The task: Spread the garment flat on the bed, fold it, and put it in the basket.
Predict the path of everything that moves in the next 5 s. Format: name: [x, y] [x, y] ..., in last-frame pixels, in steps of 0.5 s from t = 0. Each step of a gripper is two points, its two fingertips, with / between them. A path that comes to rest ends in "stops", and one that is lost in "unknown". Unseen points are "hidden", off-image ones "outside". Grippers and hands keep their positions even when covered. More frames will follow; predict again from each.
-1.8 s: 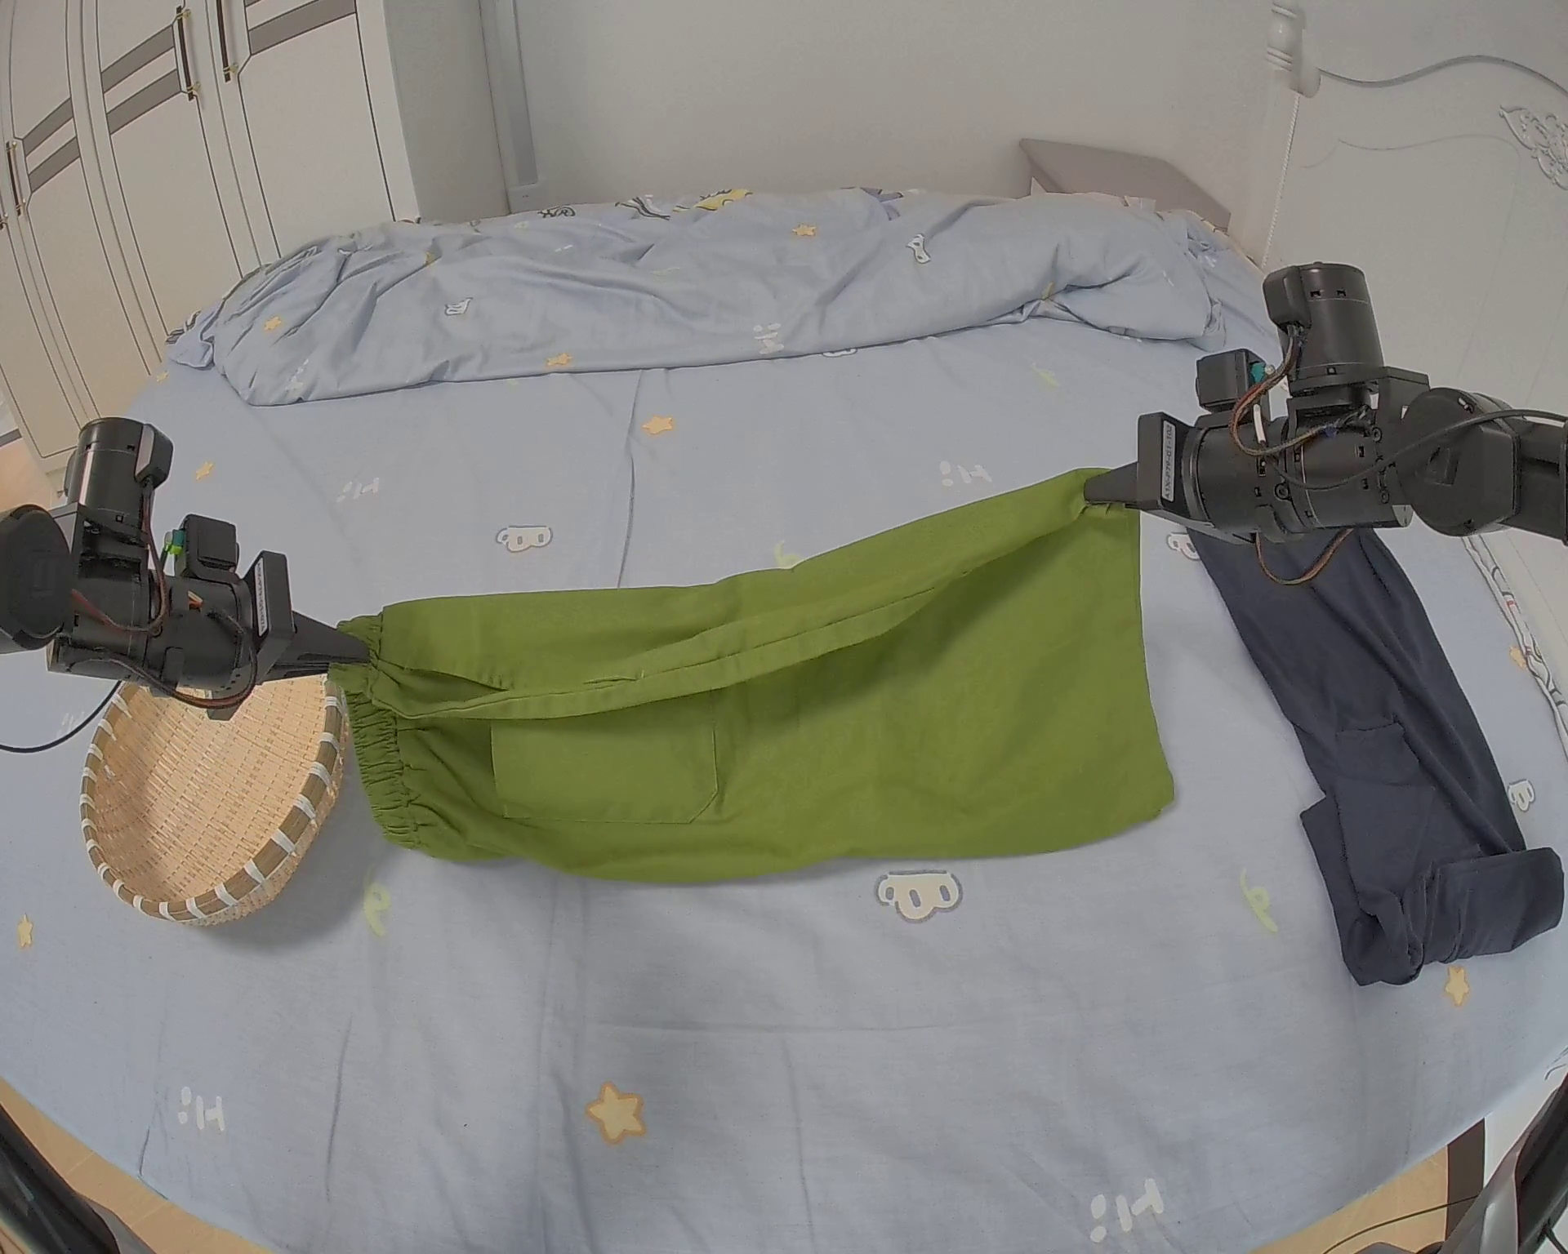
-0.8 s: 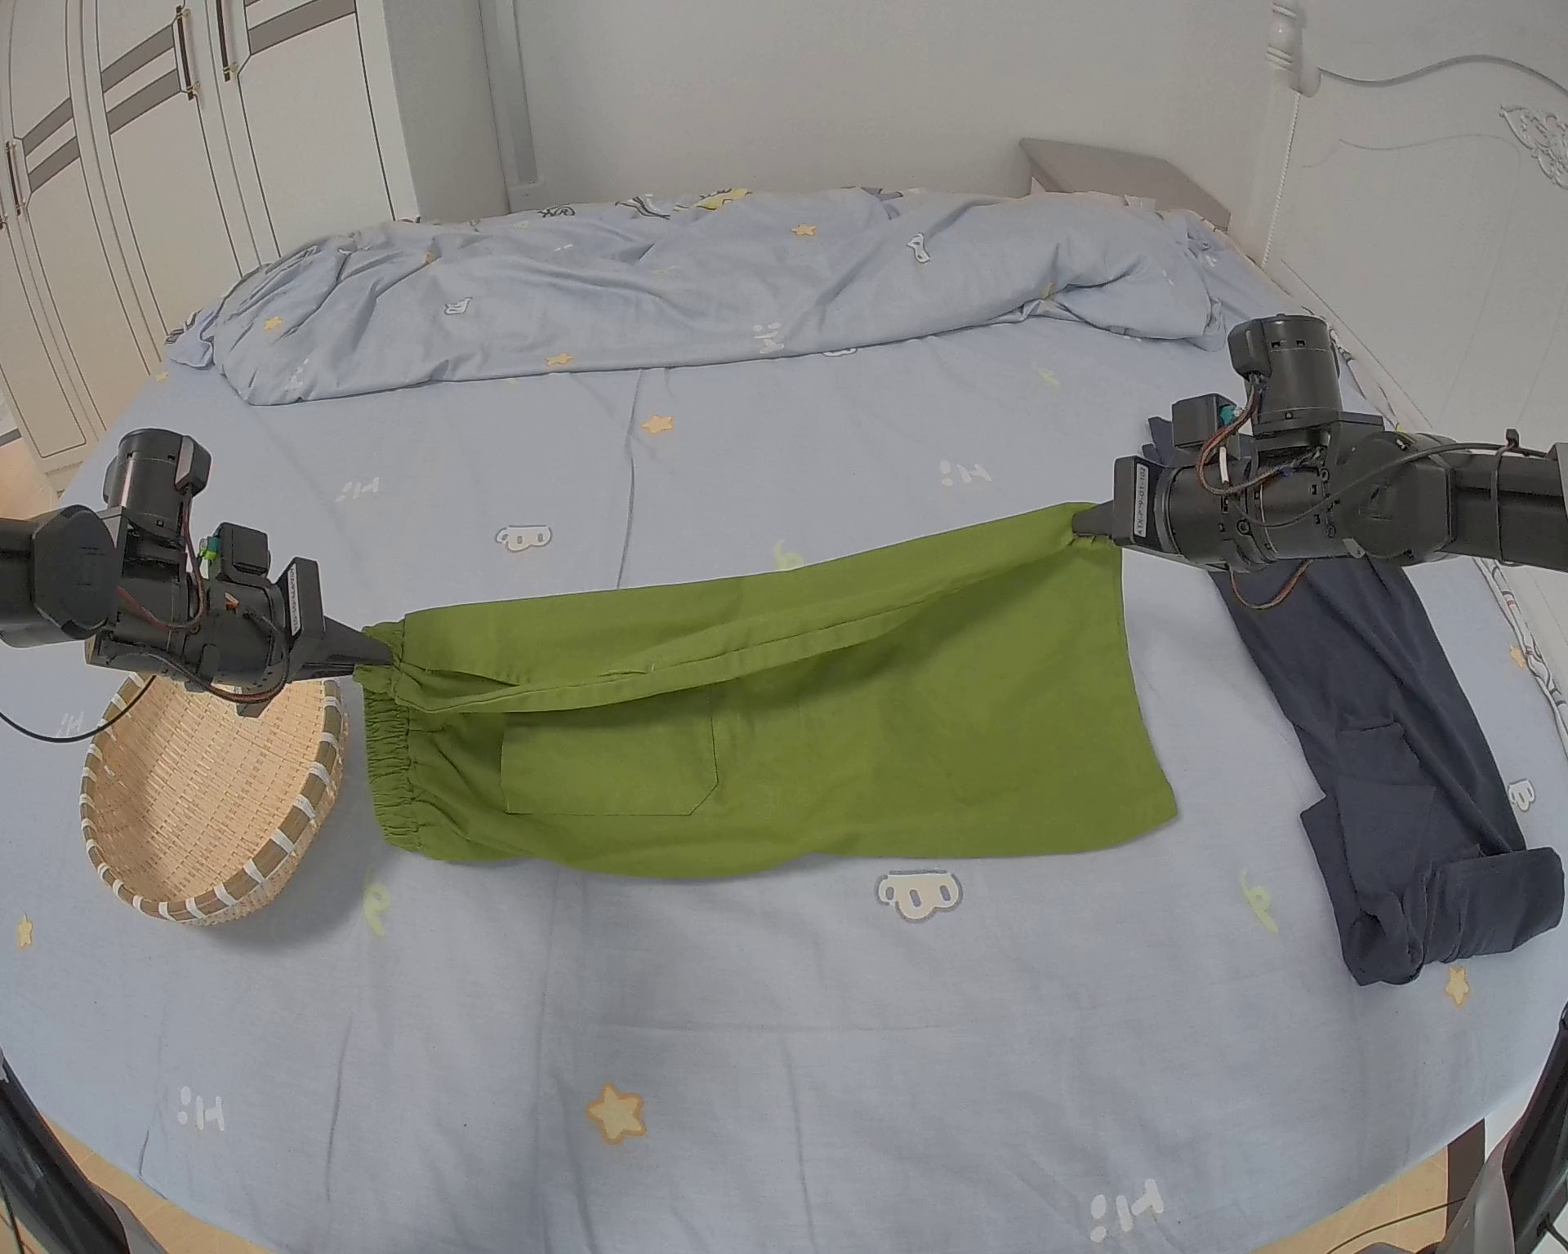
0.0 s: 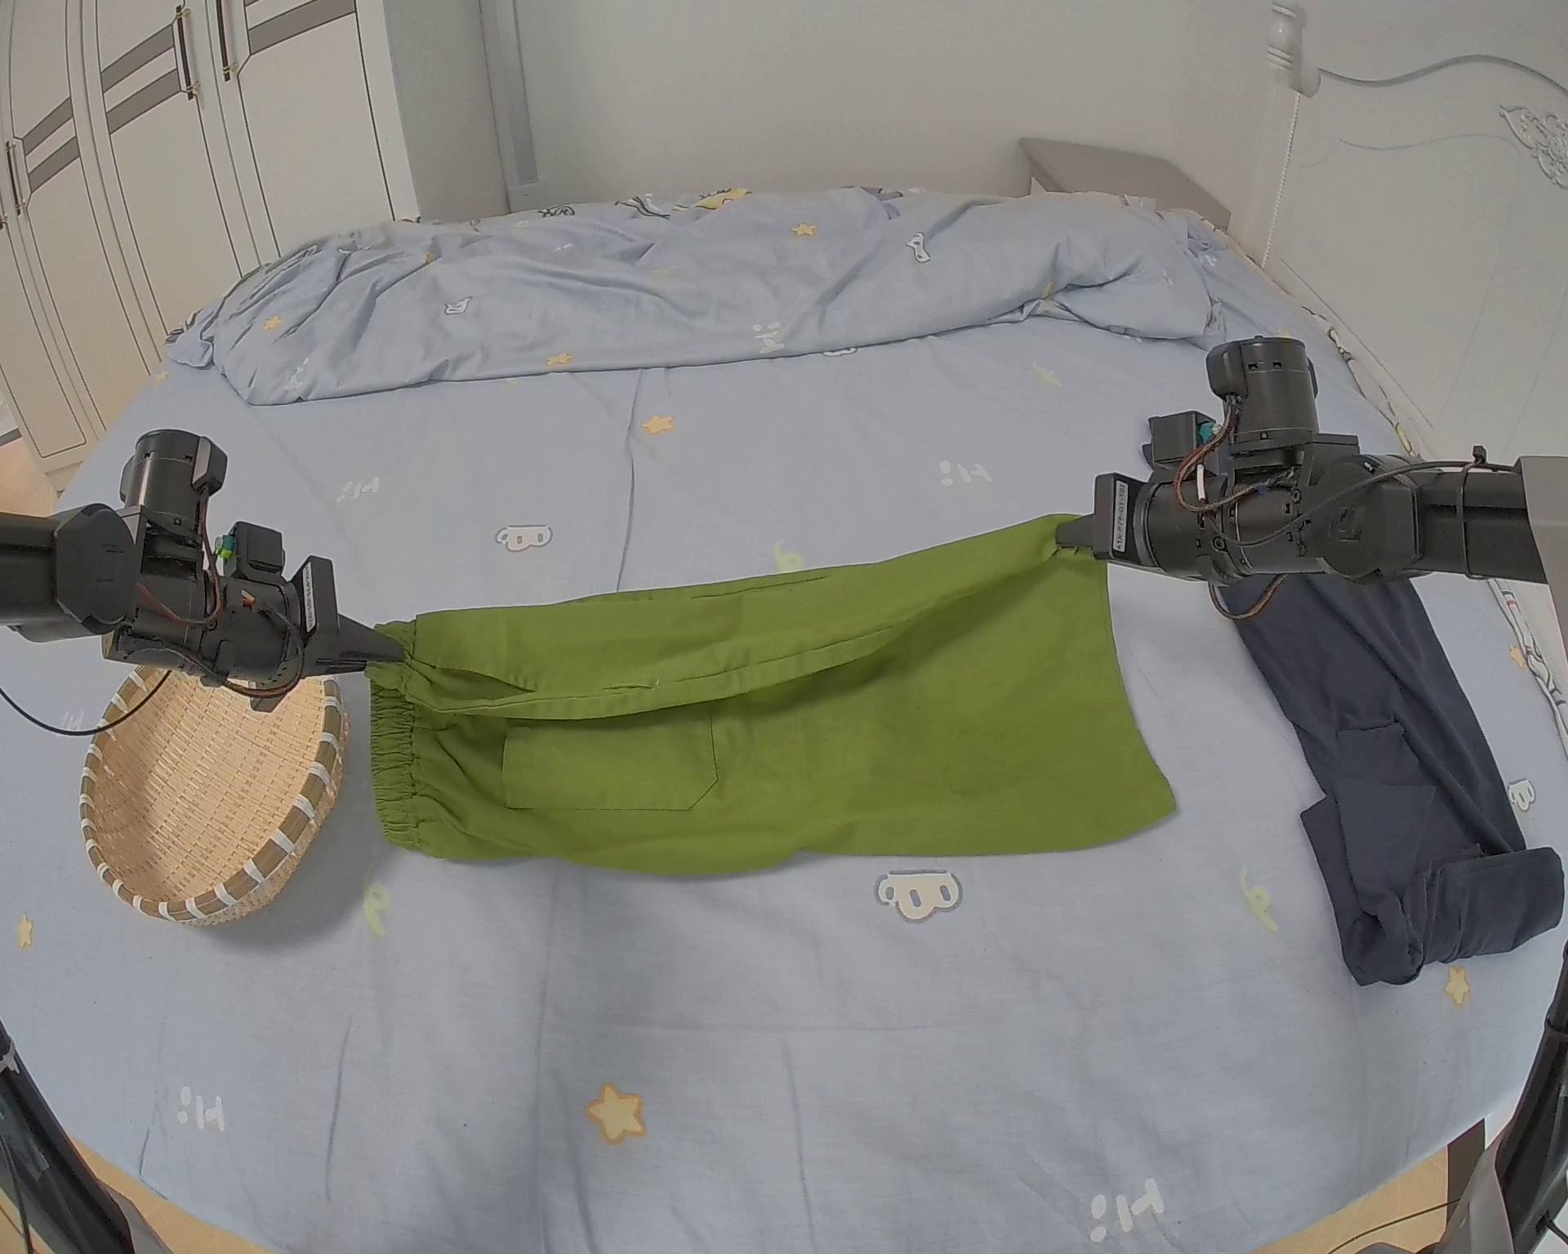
robot's left gripper: [392, 648]/[398, 642] [389, 665]/[459, 602] [422, 675]/[495, 610] [439, 586]/[496, 501] [440, 590]/[493, 506] [404, 653]/[466, 572] [396, 692]/[472, 633] [411, 719]/[498, 674] [425, 724]/[506, 674] [455, 714]/[497, 681] [462, 691]/[473, 681]
robot's right gripper: [1062, 535]/[1070, 537] [1014, 528]/[1104, 548] [1023, 530]/[1113, 552] [1034, 526]/[1125, 550] [1043, 535]/[1134, 565] [1083, 546]/[1162, 600] [1118, 553]/[1193, 611] [1119, 553]/[1194, 612] [1124, 553]/[1198, 612] [1150, 556]/[1218, 618] [1097, 676]/[1169, 720]

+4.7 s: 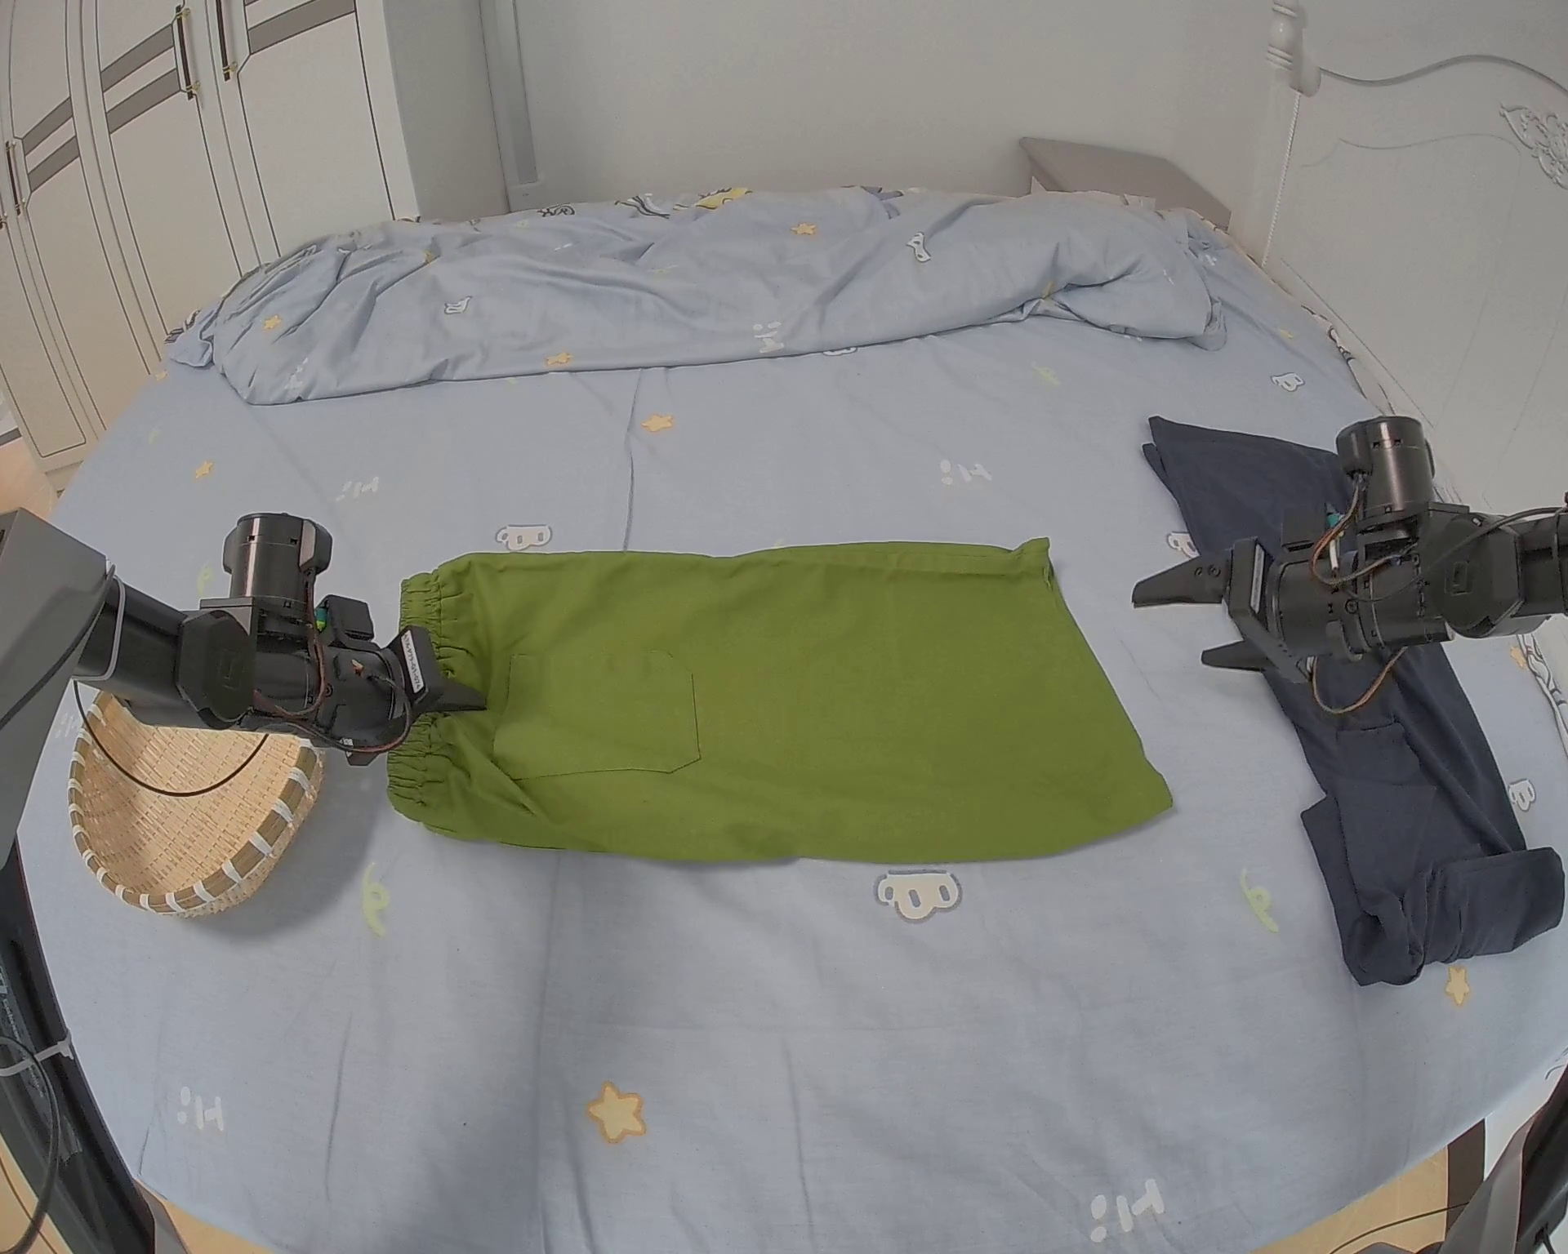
green shorts: [767, 700] [761, 698] [758, 698] [757, 698] [775, 786] [794, 875] [807, 958] [794, 1009] [747, 1007] [696, 997] [725, 975]
robot's left gripper: [467, 700]/[477, 692] [461, 686]/[472, 677] [459, 683]/[470, 674] [458, 682]/[469, 672] [453, 681]/[464, 671] [441, 762]/[453, 754] [428, 965]/[441, 961] [422, 983]/[436, 980] [360, 948]/[374, 945] [322, 904]/[338, 901] [507, 839]/[534, 839]
robot's right gripper: [1139, 598]/[1207, 655] [1078, 699]/[1151, 741] [1059, 716]/[1129, 760] [1062, 745]/[1105, 770] [1097, 750]/[1103, 754] [1171, 810]/[1178, 814] [1240, 1007]/[1247, 1008] [1226, 999]/[1299, 1005] [1277, 793]/[1349, 820] stops

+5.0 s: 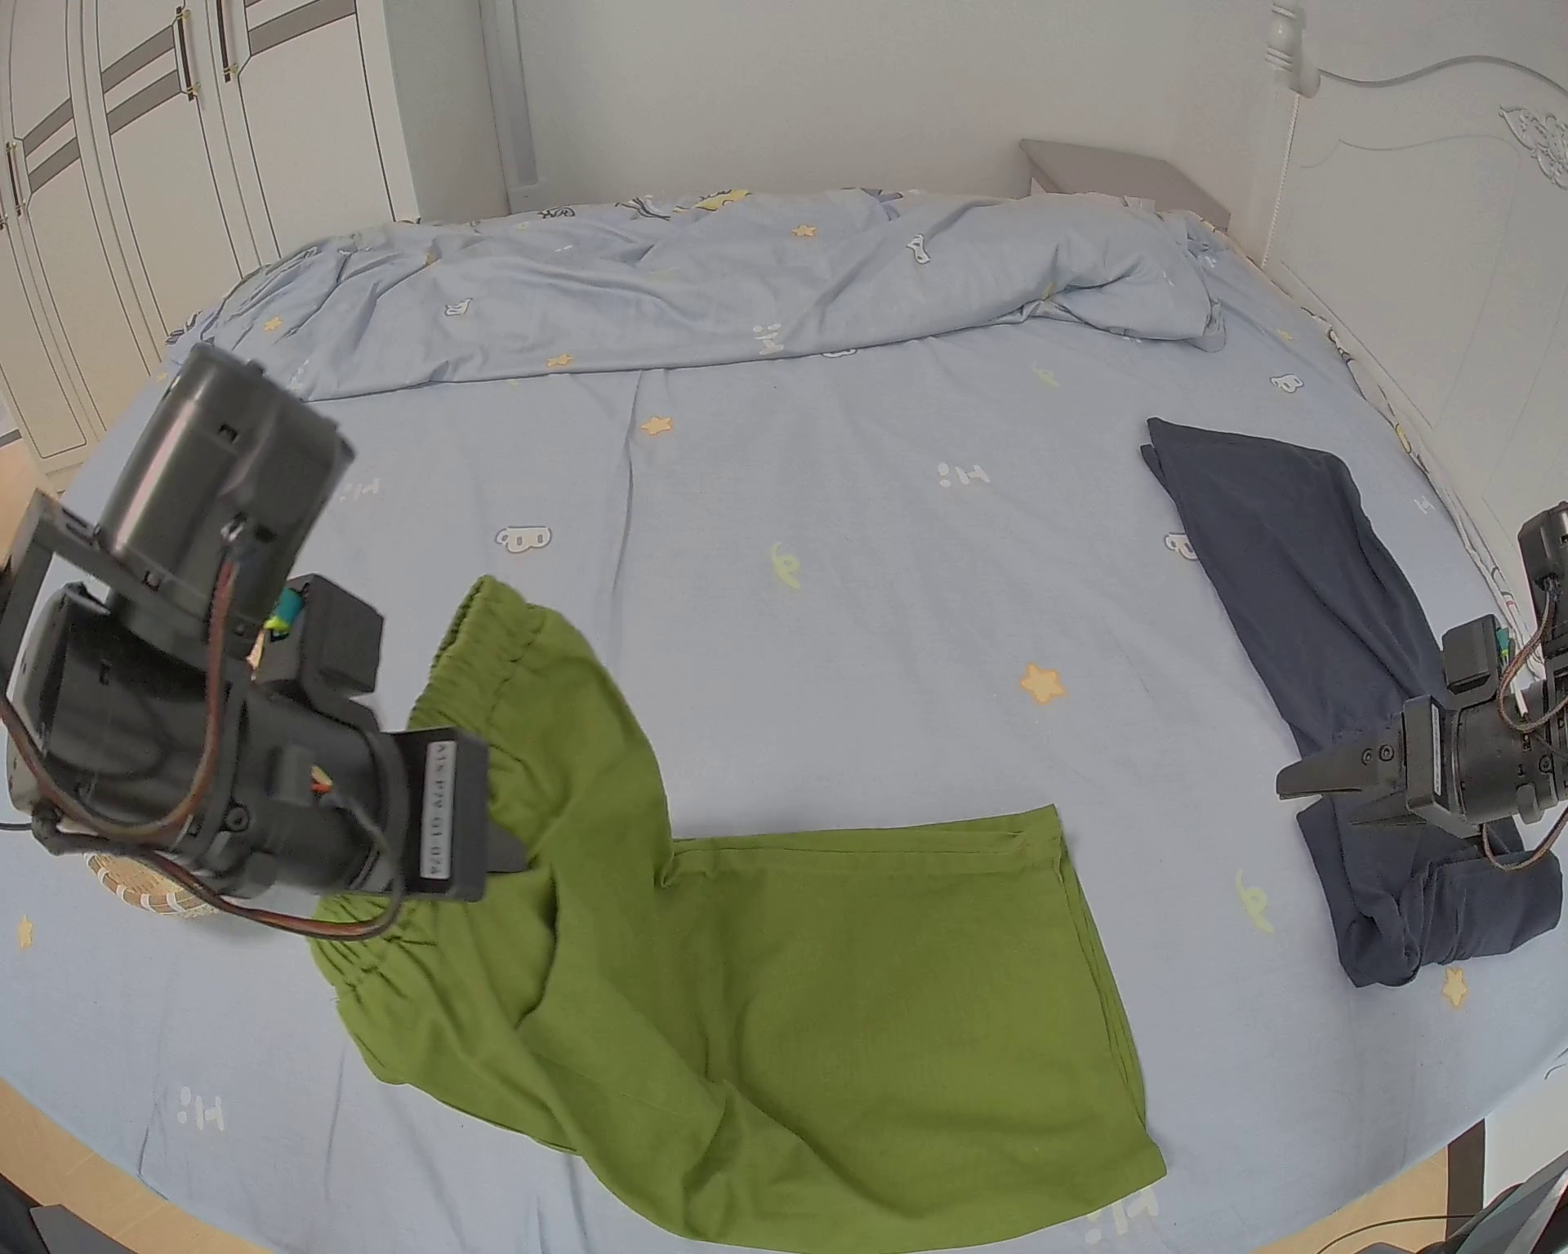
green shorts: [725, 975] [823, 982] [886, 993] [905, 1009] [910, 1025] [911, 1029] [909, 1026] [903, 1018] [897, 1010] [805, 959] [690, 892]
robot's left gripper: [507, 839]/[534, 839] [760, 846]/[794, 839] [890, 862]/[926, 856] [914, 884]/[1129, 820] [777, 913]/[972, 837] [638, 941]/[765, 903] [678, 1031]/[790, 1019] [756, 1043]/[861, 1026] [798, 1017]/[813, 1015] [709, 975]/[721, 972] [621, 815]/[632, 811]
robot's right gripper: [1284, 786]/[1356, 814] [1284, 788]/[1355, 817] [1281, 792]/[1353, 820] [1281, 793]/[1353, 821] [1260, 806]/[1334, 831] [1231, 742]/[1304, 780] [1220, 732]/[1293, 775] [1214, 744]/[1288, 786] stops

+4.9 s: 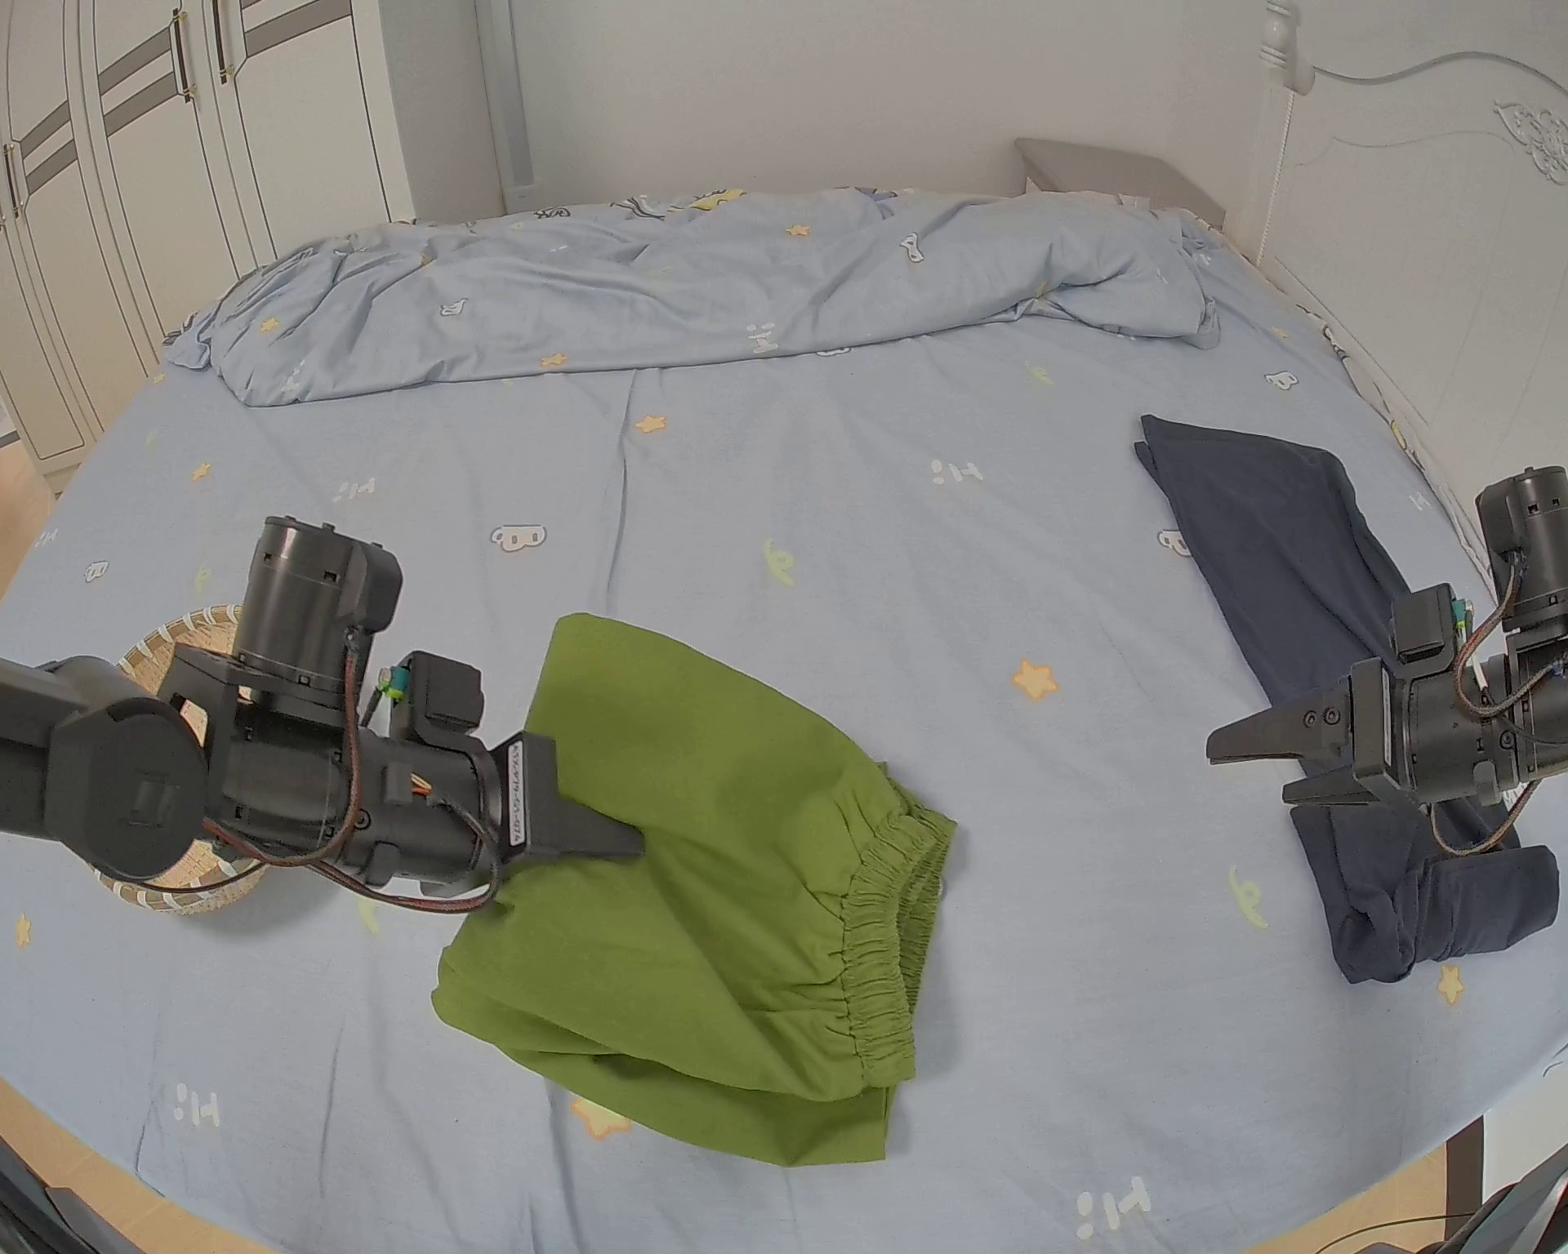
green shorts: [693, 896] [677, 877] [655, 832] [578, 727] [463, 658] [396, 697] [387, 734] [392, 769] stops
woven wicker basket: [196, 764] [253, 772] [308, 782] [341, 791] stops
robot's left gripper: [628, 829]/[638, 825] [614, 800]/[625, 795] [617, 806]/[629, 804] [578, 649]/[589, 649] [340, 488]/[348, 486] [281, 562]/[288, 560] [274, 754]/[282, 753] [306, 824]/[329, 824] [198, 737]/[290, 736] [116, 747]/[212, 765] [158, 1005]/[266, 1084]
robot's right gripper: [1215, 749]/[1289, 790] [1218, 747]/[1292, 788] [1221, 744]/[1294, 786] [1226, 739]/[1299, 781] [1221, 746]/[1294, 787] [1213, 757]/[1287, 795] [1205, 768]/[1280, 804] [1203, 773]/[1278, 808] [1206, 770]/[1281, 805] [1280, 767]/[1348, 761] [1453, 995]/[1497, 915]

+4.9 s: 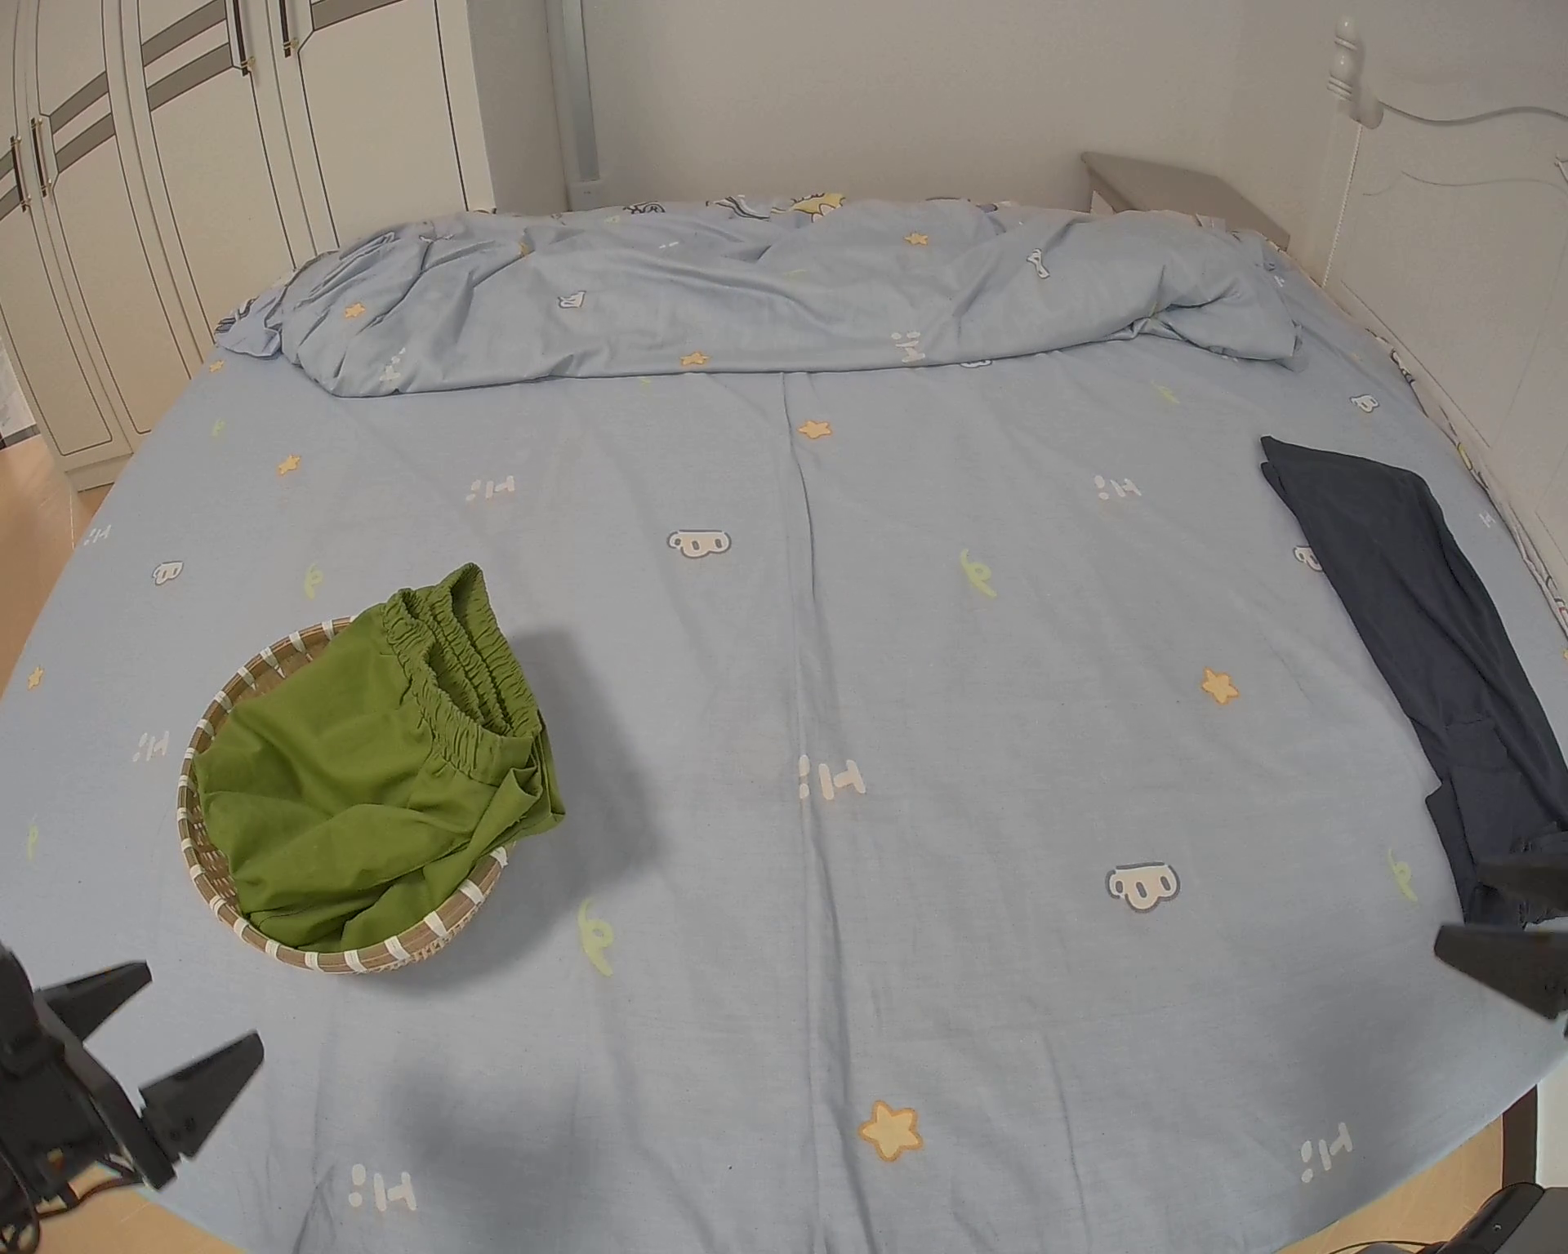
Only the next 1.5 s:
robot's left gripper: [145, 960]/[251, 1029] [140, 1082]/[263, 1185] [85, 1065]/[201, 1131] [86, 1068]/[200, 1129]
robot's right gripper: [1442, 940]/[1485, 870] [1438, 1154]/[1497, 1048] [1443, 1067]/[1526, 993] [1449, 1057]/[1534, 1012]

